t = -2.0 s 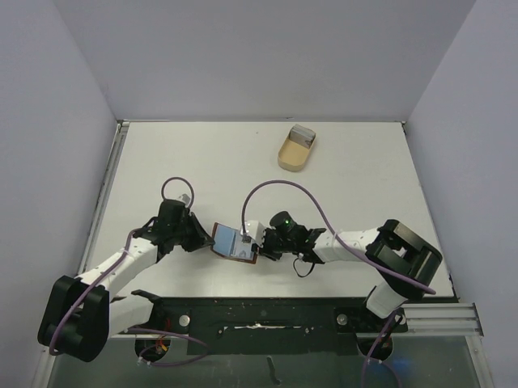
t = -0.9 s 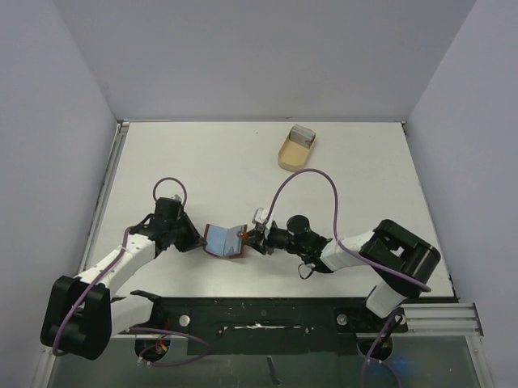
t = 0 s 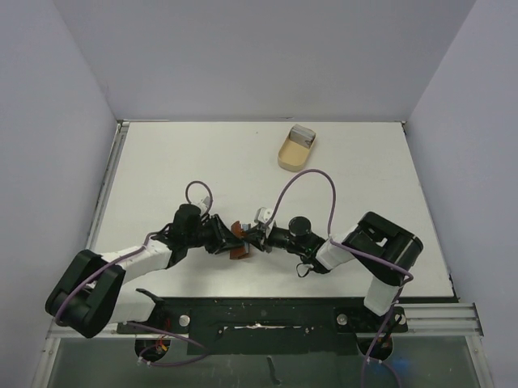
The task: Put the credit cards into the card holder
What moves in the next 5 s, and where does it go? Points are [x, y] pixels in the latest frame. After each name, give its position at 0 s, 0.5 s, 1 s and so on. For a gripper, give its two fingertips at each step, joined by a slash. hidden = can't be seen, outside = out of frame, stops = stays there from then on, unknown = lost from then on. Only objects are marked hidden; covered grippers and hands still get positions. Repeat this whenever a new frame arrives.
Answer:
robot's left gripper: [240, 245]/[242, 243] [242, 250]/[244, 248] [231, 239]/[236, 236] [225, 248]/[232, 246] [230, 249]/[234, 247] [232, 250]/[236, 248] stops
robot's right gripper: [241, 237]/[242, 235] [251, 244]/[254, 238] [257, 240]/[264, 237] [257, 237]/[267, 239] [254, 242]/[264, 245] [250, 240]/[261, 241] [246, 240]/[258, 240] [244, 240]/[254, 239] [252, 234]/[259, 235] [255, 234]/[261, 235] [252, 237]/[257, 238]

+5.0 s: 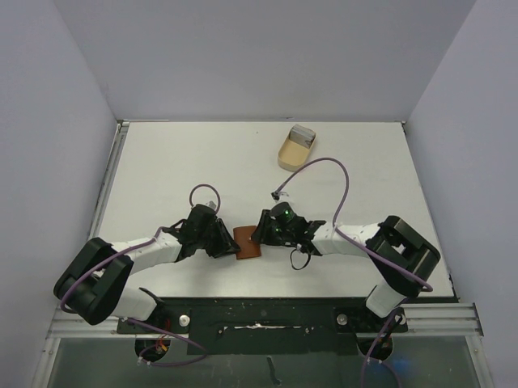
robot's left gripper: [236, 251]/[239, 249] [236, 251]/[239, 249] [237, 251]/[240, 249] [238, 251]/[240, 249] [238, 251]/[240, 249] [238, 251]/[240, 249] [238, 251]/[240, 249] [239, 249]/[242, 248] [232, 248]/[235, 246] [240, 227]/[240, 227] [241, 233]/[241, 233]
robot's right gripper: [252, 237]/[257, 238] [250, 239]/[254, 239] [251, 235]/[254, 236] [251, 238]/[254, 238] [250, 239]/[253, 239] [251, 240]/[252, 240] [250, 244]/[250, 244] [246, 236]/[246, 236] stops

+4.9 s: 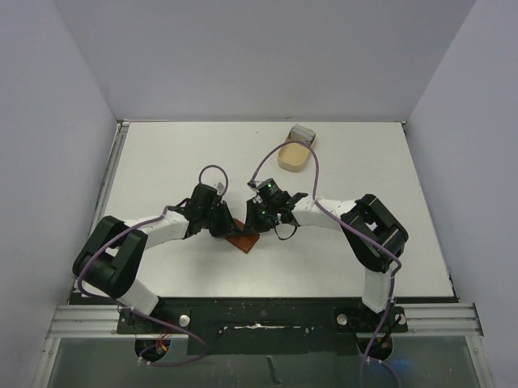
robot's left gripper: [241, 233]/[241, 233] [241, 231]/[241, 231] [241, 229]/[242, 229] [241, 229]/[241, 229] [241, 230]/[241, 230] [242, 229]/[242, 229] [238, 218]/[242, 218] [236, 231]/[237, 231] [229, 238]/[229, 238] stops
robot's right gripper: [244, 235]/[244, 235] [244, 235]/[244, 235] [244, 235]/[244, 235] [244, 235]/[244, 235] [244, 235]/[244, 235] [251, 235]/[251, 235] [262, 229]/[266, 229] [251, 228]/[254, 228] [242, 231]/[244, 230] stops

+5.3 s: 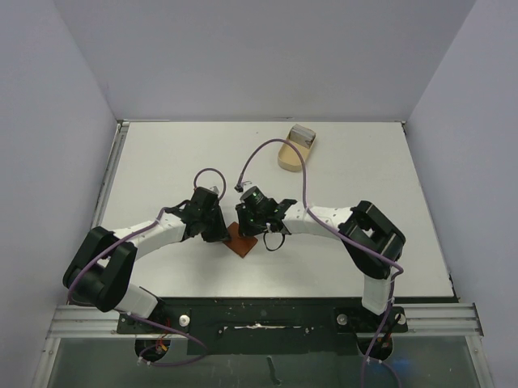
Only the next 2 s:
robot's left gripper: [229, 238]/[230, 238] [229, 238]/[230, 238] [229, 238]/[229, 238] [226, 235]/[228, 235] [206, 193]/[224, 190]
robot's right gripper: [239, 234]/[240, 233] [239, 234]/[240, 234] [240, 236]/[242, 236] [241, 237]/[244, 236] [258, 217]/[285, 214]

